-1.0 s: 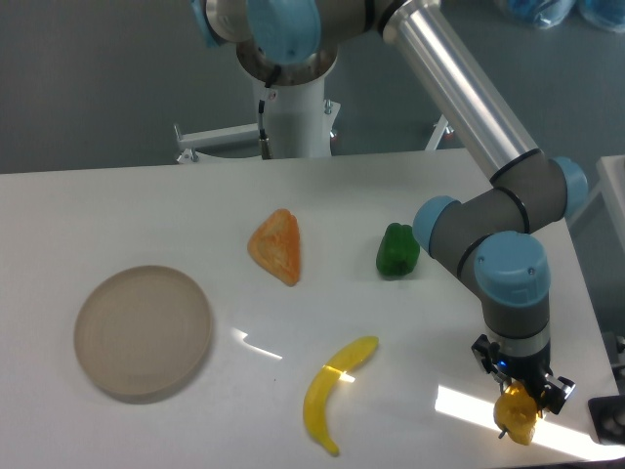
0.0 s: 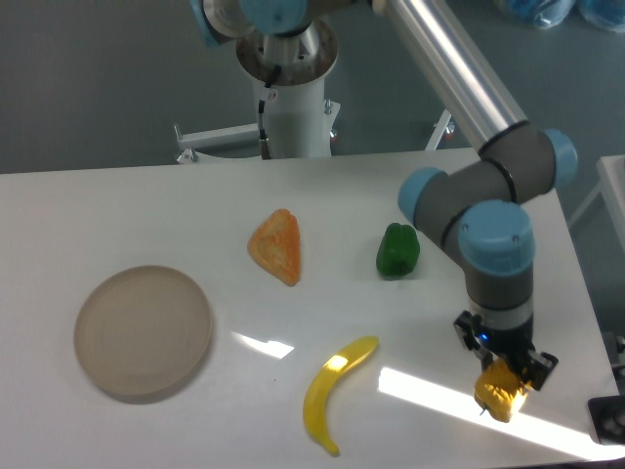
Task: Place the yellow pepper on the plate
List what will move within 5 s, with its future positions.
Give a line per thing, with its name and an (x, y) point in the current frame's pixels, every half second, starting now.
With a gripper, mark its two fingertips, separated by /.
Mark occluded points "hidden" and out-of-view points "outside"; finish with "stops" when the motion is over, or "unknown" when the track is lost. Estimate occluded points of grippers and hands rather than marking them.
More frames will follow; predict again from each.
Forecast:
yellow pepper: (501, 390) (427, 344) (297, 298) (205, 300) (167, 315) (154, 323) (150, 322) (146, 321) stops
gripper: (522, 392)/(499, 379) (446, 342)/(423, 331) (316, 291)/(293, 285) (208, 289)/(186, 281) (172, 313)/(152, 306) (165, 318)/(146, 310) (155, 317)/(135, 310) (154, 318)/(135, 310) (167, 318)/(120, 300) (170, 311)/(121, 293) (291, 311)/(239, 296)

